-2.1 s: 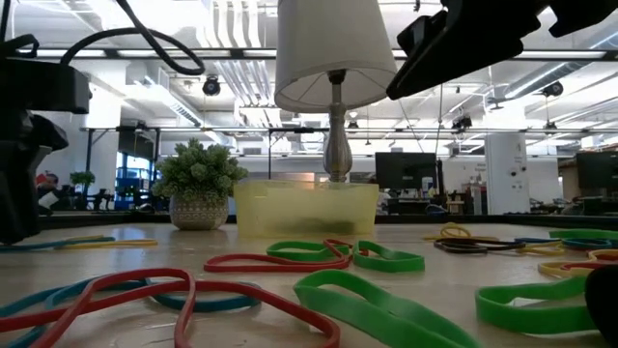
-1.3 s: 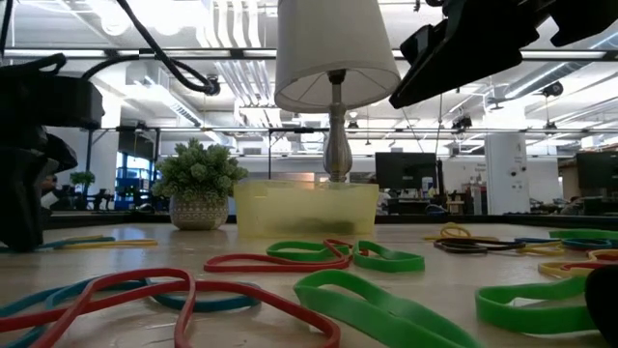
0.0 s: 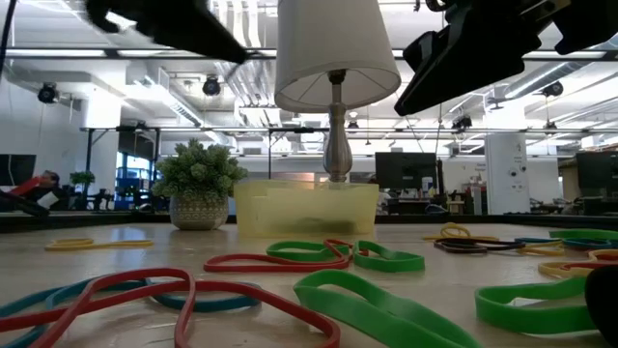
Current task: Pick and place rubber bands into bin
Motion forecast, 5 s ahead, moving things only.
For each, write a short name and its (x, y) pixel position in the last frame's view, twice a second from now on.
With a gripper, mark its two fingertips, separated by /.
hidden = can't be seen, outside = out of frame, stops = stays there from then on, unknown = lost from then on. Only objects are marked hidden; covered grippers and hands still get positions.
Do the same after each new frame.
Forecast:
blue rubber band: (226, 72) (248, 124) (270, 176) (293, 228) stops
green rubber band: (388, 257) (388, 257) (388, 257) (388, 257) (388, 257) (388, 257) (390, 257) (391, 246) (365, 202) (339, 159) (322, 138)
robot's left gripper: (247, 46)/(247, 46) (288, 100)/(288, 100) (296, 135)/(296, 137) (294, 88)/(295, 90) (253, 30)/(249, 29) (231, 17)/(226, 17) (230, 17)/(226, 17) (230, 17)/(226, 17) (223, 13)/(217, 12) (188, 3)/outside (179, 4)/outside
robot's right gripper: (405, 110)/(400, 112) (405, 110)/(400, 111) (407, 113)/(401, 115) (416, 138)/(410, 140) (391, 208)/(382, 206) (377, 220)/(365, 217) (367, 259)/(360, 253) (384, 254)/(382, 253) (369, 190)/(369, 190) (321, 98)/(321, 97) (320, 127)/(320, 127)

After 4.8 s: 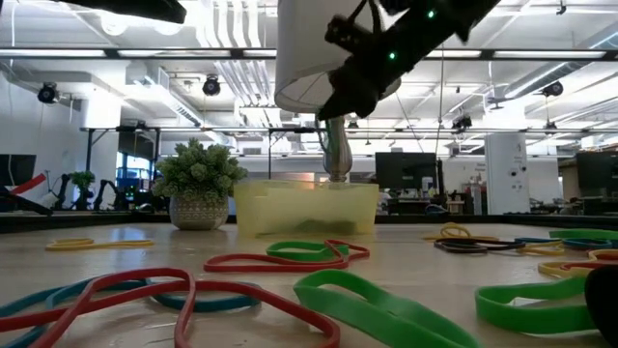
green rubber band: (323, 133) (321, 146) (316, 167) (310, 194) (304, 221) stops
yellow rubber band: (99, 245) (99, 245) (99, 245) (99, 245) (99, 245) (99, 245) (100, 245) (100, 245) (102, 244) (107, 241) (118, 235)
robot's left gripper: outside (179, 4)/outside (179, 4)/outside (160, 45)/(147, 41) (120, 158)/(110, 161) (104, 209)/(97, 210) (93, 225)/(87, 225) (86, 253)/(79, 254) (78, 276)/(69, 282) (83, 273)/(82, 273) (123, 227)/(123, 227)
robot's right gripper: (319, 118)/(319, 118) (319, 135)/(319, 135) (323, 147)/(328, 148) (324, 149)/(328, 150) (327, 124)/(321, 128) (351, 83)/(336, 93) (362, 78)/(345, 89) stops

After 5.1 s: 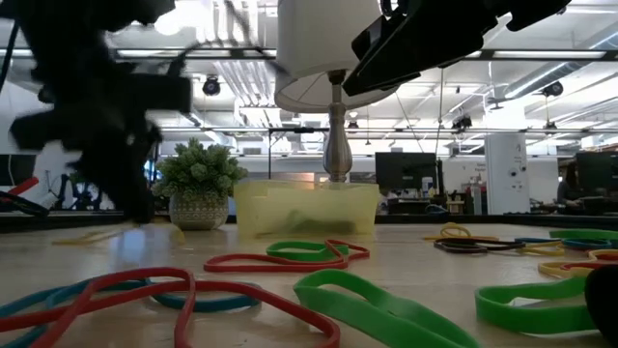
yellow rubber band: (121, 234) (184, 172) (251, 114) (274, 142) (291, 167) (305, 204) (311, 218) stops
red rubber band: (286, 258) (286, 258) (286, 258) (286, 258) (286, 258) (286, 258) (286, 258) (286, 258) (287, 258) (288, 258) (303, 239)
robot's left gripper: (140, 207)/(140, 207) (220, 126)/(220, 126) (280, 70)/(280, 70) (293, 110)/(293, 110) (296, 124)/(296, 124) (294, 123)/(297, 125) (262, 98)/(261, 99) (219, 67)/(214, 69) (218, 66)/(214, 66) (215, 69)/(211, 71) (213, 73)/(208, 74)
robot's right gripper: (362, 81)/(349, 89) (369, 91)/(357, 99) (371, 96)/(361, 103) (371, 97)/(362, 103) (373, 102)/(364, 107) (378, 110)/(369, 115) (365, 178)/(356, 177) (339, 228)/(335, 225) (348, 248)/(344, 245) (347, 258)/(346, 257) (353, 192)/(353, 192)

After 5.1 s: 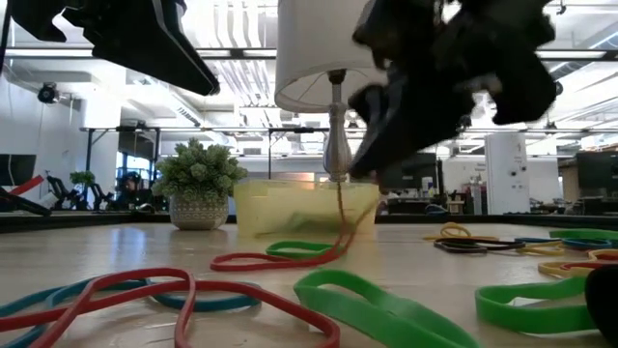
red rubber band: (307, 234) (330, 142) (311, 129) (310, 150) (317, 175) (323, 200) (322, 217) stops
robot's left gripper: (213, 72)/(208, 74) (213, 72)/(208, 74) (213, 72)/(209, 74) (213, 72)/(208, 74) (213, 73)/(208, 74) (213, 73)/(208, 74) (208, 76)/(203, 77) (191, 88)/(179, 86) (1, 149)/outside outside outside
robot's right gripper: (352, 170)/(352, 170) (328, 64)/(328, 64) (315, 76)/(315, 76) (318, 96)/(318, 96) (320, 144)/(320, 144) (335, 176)/(335, 176) (334, 179)/(335, 175) (335, 159)/(335, 157) (345, 81)/(338, 85) (356, 31)/(344, 40) (355, 31)/(344, 40)

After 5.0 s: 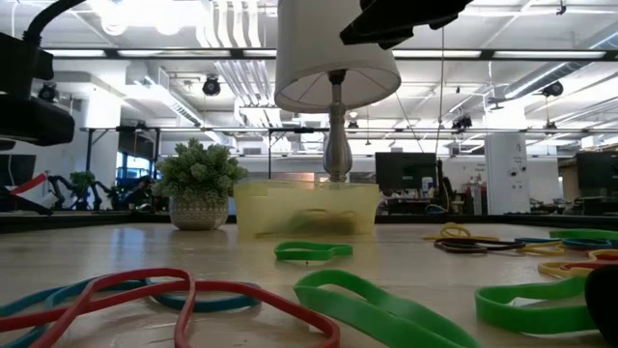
red rubber band: hidden hidden hidden (54, 209) (154, 147) (210, 94) (259, 107) (303, 127) (315, 165) (330, 207) (333, 216)
robot's left gripper: outside outside outside (45, 133)/(45, 133) (178, 49)/(178, 49) (228, 4)/(228, 4) (263, 54)/(263, 54) (295, 80)/(295, 80) (304, 121)/(304, 121) (305, 119)/(308, 124) (273, 87)/(271, 90)
robot's right gripper: (355, 31)/(344, 40) (369, 60)/(358, 68) (371, 69)/(362, 75) (371, 70)/(364, 75) (372, 72)/(364, 76) (371, 72)/(365, 76) (371, 72)/(365, 76) (372, 74)/(366, 77) (373, 76)/(367, 80) (375, 80)/(369, 83) (366, 117)/(357, 120)

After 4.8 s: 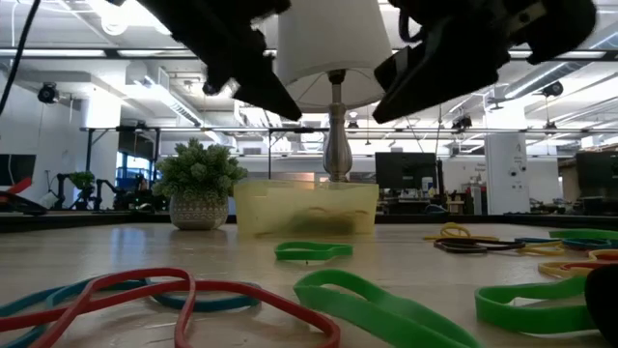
green rubber band: (313, 251) (313, 251) (318, 248) (323, 245) (324, 228) (320, 190) (317, 153) (322, 202) (323, 222) stops
robot's left gripper: (294, 101)/(296, 105) (226, 71)/(217, 74) (174, 24)/(160, 18) (171, 23)/(157, 18) (152, 53)/(139, 49) (144, 75)/(129, 74) (144, 75)/(130, 73) (139, 76)/(123, 72) outside outside outside
robot's right gripper: (387, 113)/(379, 117) (344, 157)/(334, 158) (314, 257)/(305, 254) (316, 269)/(315, 268) (313, 182)/(313, 182) (301, 120)/(301, 120) (307, 145)/(307, 145) (311, 156)/(313, 155) (322, 128)/(317, 129) (347, 127)/(340, 129) (348, 130)/(343, 131)

